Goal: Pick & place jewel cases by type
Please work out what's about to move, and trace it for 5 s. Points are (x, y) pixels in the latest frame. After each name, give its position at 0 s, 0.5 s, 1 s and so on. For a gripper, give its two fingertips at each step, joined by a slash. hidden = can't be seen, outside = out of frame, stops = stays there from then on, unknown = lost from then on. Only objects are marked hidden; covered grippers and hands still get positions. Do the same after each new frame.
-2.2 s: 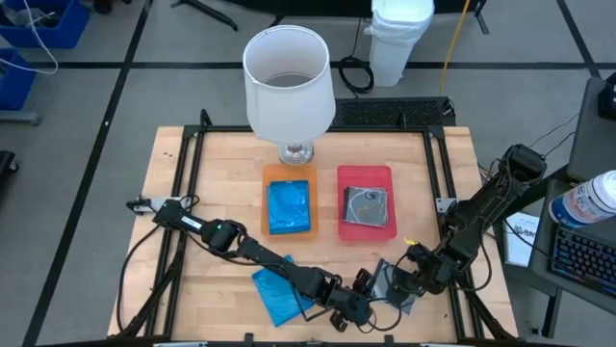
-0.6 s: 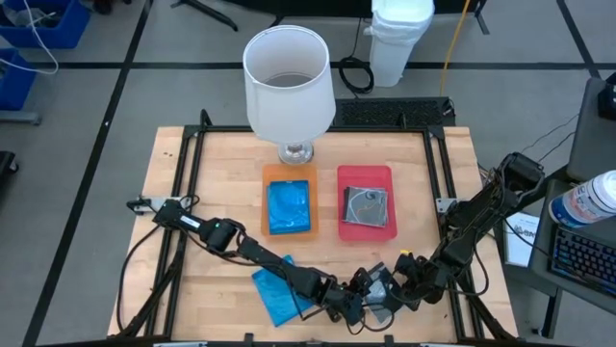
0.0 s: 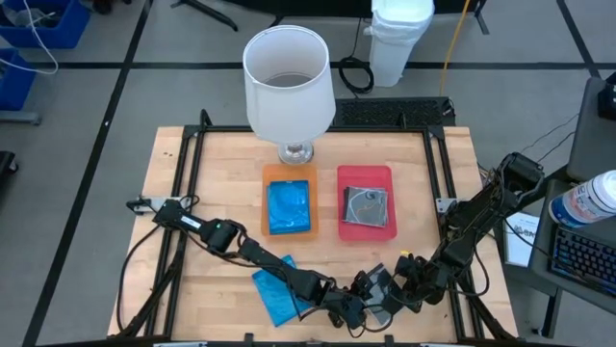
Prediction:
dark CD jewel case: (381, 292) (378, 286) (392, 273) (391, 274) (388, 273) (387, 263) (387, 251) (380, 235) (347, 214) (323, 255) (327, 288)
robot's left gripper: (377, 287)/(371, 296) (378, 278)/(371, 284) (389, 268)/(384, 276) (383, 273)/(377, 278) (380, 285)/(377, 286) (378, 264)/(376, 264) (377, 257)/(376, 257) (376, 243)/(376, 243) (336, 220)/(336, 221) (288, 256)/(287, 258) (309, 281)/(308, 282)
robot's right gripper: (397, 298)/(400, 290) (397, 298)/(400, 290) (390, 302)/(392, 294) (390, 311)/(392, 303) (390, 318)/(391, 310) (389, 320)/(384, 309) (386, 314)/(385, 299) (404, 308)/(404, 304) (406, 312)/(406, 310) (390, 298)/(390, 297) (373, 266)/(374, 261)

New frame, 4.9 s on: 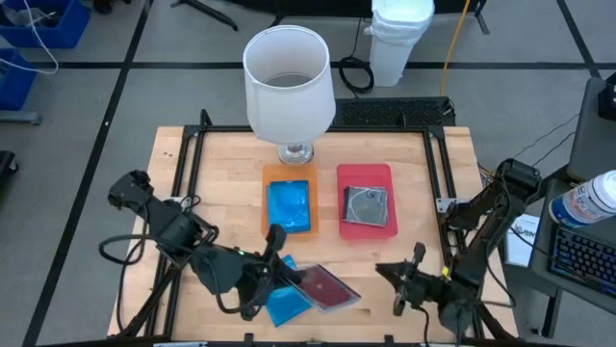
dark CD jewel case: (324, 287) (338, 291) (351, 280) (352, 275) (350, 269) (344, 254) (340, 249) (339, 247) (333, 239) (325, 241) (320, 243)
robot's left gripper: (305, 278)/(304, 279) (320, 287)/(319, 288) (331, 268)/(330, 270) (334, 262)/(334, 263) (333, 265)/(332, 267) (333, 264)/(327, 278) (298, 280)/(291, 301) (284, 216)/(283, 229) (278, 218)/(277, 229) (277, 212)/(276, 228) (288, 208)/(285, 225)
robot's right gripper: (375, 268)/(376, 265) (364, 272)/(369, 256) (365, 279)/(371, 263) (360, 271)/(363, 261) (361, 266)/(362, 262) (361, 250)/(361, 249) (358, 242)/(359, 240) (358, 242)/(359, 240) (349, 228)/(350, 227) (341, 224)/(342, 224) (338, 232)/(338, 232)

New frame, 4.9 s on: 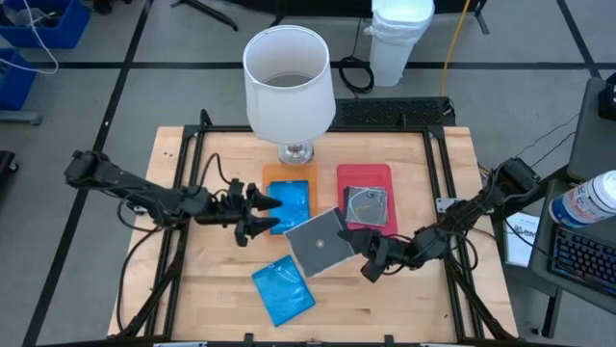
robot's left gripper: (284, 204)/(282, 221) (298, 220)/(293, 238) (294, 225)/(286, 244) (296, 222)/(292, 238) (300, 236)/(295, 252) (294, 229)/(287, 246) (299, 237)/(293, 252) (304, 240)/(298, 255) (305, 244)/(302, 252) stops
robot's right gripper: (338, 232)/(338, 233) (337, 227)/(337, 227) (338, 223)/(338, 224) (336, 231)/(336, 231) (331, 234)/(332, 234) (333, 235)/(333, 236) (326, 223)/(326, 223) (323, 221)/(323, 221) (323, 224)/(323, 225) (323, 222)/(324, 223) (326, 217)/(328, 218)

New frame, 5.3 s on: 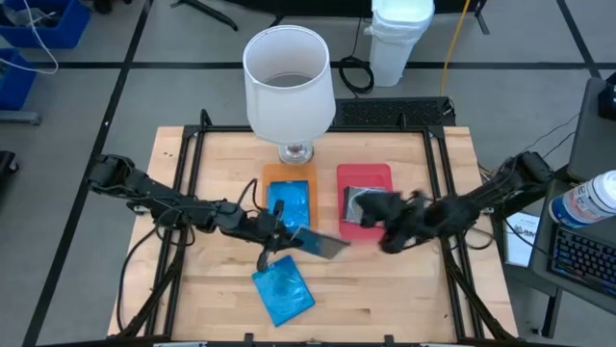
dark CD jewel case: (319, 243) (309, 236) (304, 227) (308, 226) (311, 221) (308, 218) (310, 212) (330, 195) (353, 181) (363, 190) (362, 203)
robot's left gripper: (305, 243)/(305, 245) (301, 235)/(301, 237) (299, 223)/(299, 225) (300, 224)/(300, 226) (303, 220)/(304, 222) (304, 221)/(304, 224) (295, 223)/(295, 238) (272, 275)/(264, 288) (270, 278)/(262, 291) (267, 282)/(259, 295) (264, 287)/(255, 300)
robot's right gripper: (355, 198)/(363, 194) (365, 223)/(367, 209) (346, 237)/(348, 221) (339, 225)/(341, 207) (329, 216)/(330, 202) (330, 215)/(330, 213) (332, 218)/(332, 216) (359, 191)/(360, 190) (371, 184)/(371, 183) (377, 183)/(377, 182) (376, 198)/(377, 197)

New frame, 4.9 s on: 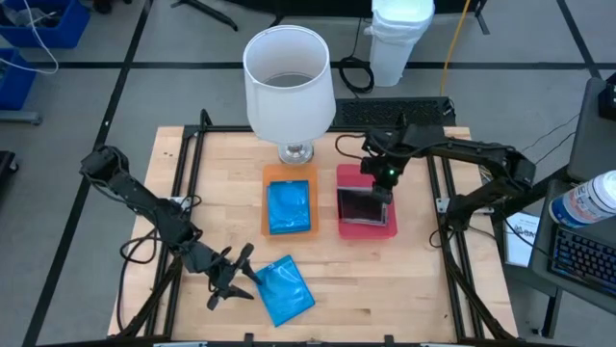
dark CD jewel case: (362, 205) (364, 196) (365, 188) (362, 190) stops
robot's left gripper: (264, 287)/(255, 300) (264, 287)/(255, 300) (265, 285)/(256, 298) (264, 285)/(256, 297) (265, 281)/(258, 294) (265, 281)/(258, 294) (265, 281)/(258, 294) (265, 281)/(258, 294) (265, 281)/(258, 293) (270, 272)/(264, 285) (271, 267)/(266, 281)
robot's right gripper: (374, 197)/(374, 196) (383, 192)/(384, 189) (388, 185)/(391, 175) (378, 177)/(378, 166) (369, 156)/(370, 154) (371, 162)/(371, 162) (368, 168)/(368, 168) (366, 172)/(366, 172) (361, 178)/(361, 178) (383, 231)/(383, 231) (381, 248)/(381, 248)

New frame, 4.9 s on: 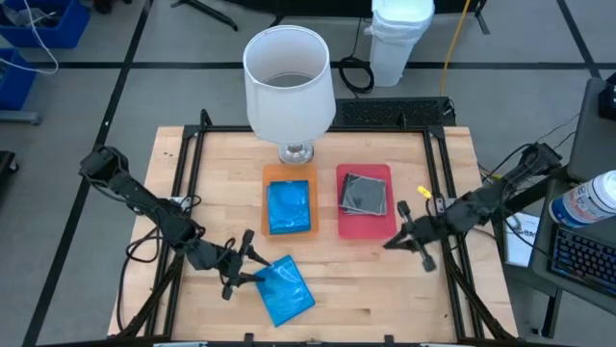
robot's left gripper: (272, 267)/(267, 281) (260, 292)/(253, 305) (245, 315)/(244, 316) (256, 303)/(252, 309) (265, 294)/(256, 304) (267, 293)/(256, 301) (267, 287)/(257, 296) (269, 286)/(260, 296) (267, 286)/(259, 296) (251, 282)/(250, 301) (258, 271)/(259, 296)
robot's right gripper: (386, 250)/(386, 250) (368, 263)/(368, 263) (338, 288)/(338, 288) (321, 296)/(321, 295) (312, 294)/(315, 285) (309, 289)/(314, 282) (300, 294)/(303, 287) (297, 298)/(299, 292) stops

